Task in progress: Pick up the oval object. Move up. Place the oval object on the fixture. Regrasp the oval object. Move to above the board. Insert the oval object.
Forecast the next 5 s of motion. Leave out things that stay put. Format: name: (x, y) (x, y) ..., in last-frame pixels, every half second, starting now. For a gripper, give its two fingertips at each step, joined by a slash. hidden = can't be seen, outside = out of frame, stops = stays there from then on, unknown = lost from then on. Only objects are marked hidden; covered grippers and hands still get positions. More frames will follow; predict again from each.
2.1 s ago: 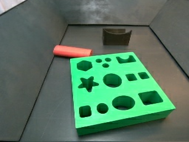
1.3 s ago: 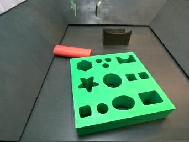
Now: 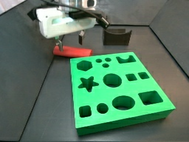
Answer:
red oval peg: (73, 52) (73, 52) (75, 51) (75, 49) (76, 46) (76, 43) (77, 35) (76, 23) (74, 9) (83, 3) (94, 1)
gripper: (80, 45)/(63, 51) (80, 52)/(65, 59) (84, 50)/(70, 57) (80, 52)/(74, 55) (81, 51)/(75, 55) (81, 46)/(74, 50) (80, 37)/(74, 40) (80, 25)/(72, 28) (78, 11)/(70, 13) (87, 6)/(78, 8) (98, 5)/(89, 5)

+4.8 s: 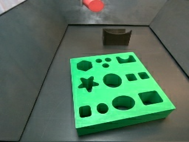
red oval peg: (90, 1) (99, 1) (108, 2) (115, 1) (119, 4) (118, 14) (118, 24) (118, 29) (117, 32) stops
gripper: (94, 5)/(85, 6) (104, 5)/(95, 5) (113, 4)/(104, 5) (120, 4)/(111, 4) (126, 4)/(116, 4) (124, 13)/(115, 13) (122, 28)/(114, 27) (122, 33)/(114, 33) (127, 32)/(110, 31) (131, 18)/(112, 18) (128, 11)/(108, 10)

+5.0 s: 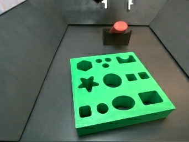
gripper: (128, 11)/(108, 10) (116, 11)/(96, 10) (103, 20)/(84, 18) (101, 32)/(83, 27) (99, 34)/(86, 25) (97, 35)/(89, 23) (95, 35)/(93, 21) (97, 35)/(97, 20) (104, 35)/(105, 20) (111, 36)/(111, 20) (116, 36)/(115, 20)

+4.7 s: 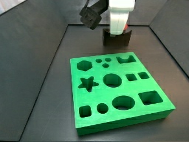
red oval peg: (117, 32) (117, 32) (117, 32) (117, 32) (117, 32) (117, 32) (117, 32) (117, 32) (117, 32) (118, 25) (120, 16)
gripper: (113, 36)/(113, 20) (118, 36)/(117, 20) (121, 36)/(120, 20) (121, 36)/(120, 20) (121, 36)/(120, 20) (121, 36)/(120, 20) (121, 36)/(120, 20) (121, 36)/(120, 20) (121, 36)/(120, 20) (121, 36)/(120, 20) (123, 16)/(122, 9)

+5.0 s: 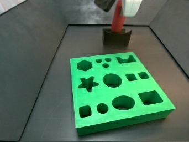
red oval peg: (120, 16) (122, 7) (123, 1) hidden hidden hidden (84, 1) (85, 4) (87, 7) (90, 17) (92, 30)
gripper: (123, 16)/(122, 9) outside outside outside outside outside outside outside outside outside (103, 21)/(89, 16)

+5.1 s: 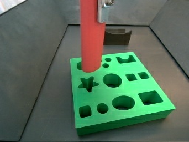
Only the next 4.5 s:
red oval peg: (93, 33) (103, 49) (114, 65) (124, 76) (132, 81) (137, 73) (133, 73) (129, 77) (130, 82) (131, 85)
gripper: (103, 21)/(90, 16) (118, 35)/(105, 30) (135, 67)/(121, 56) (134, 64)/(123, 51) (142, 77)/(132, 62) (149, 71)/(140, 58) (143, 72)/(134, 59) (138, 75)/(130, 61) (142, 75)/(133, 62) (137, 88)/(130, 75)

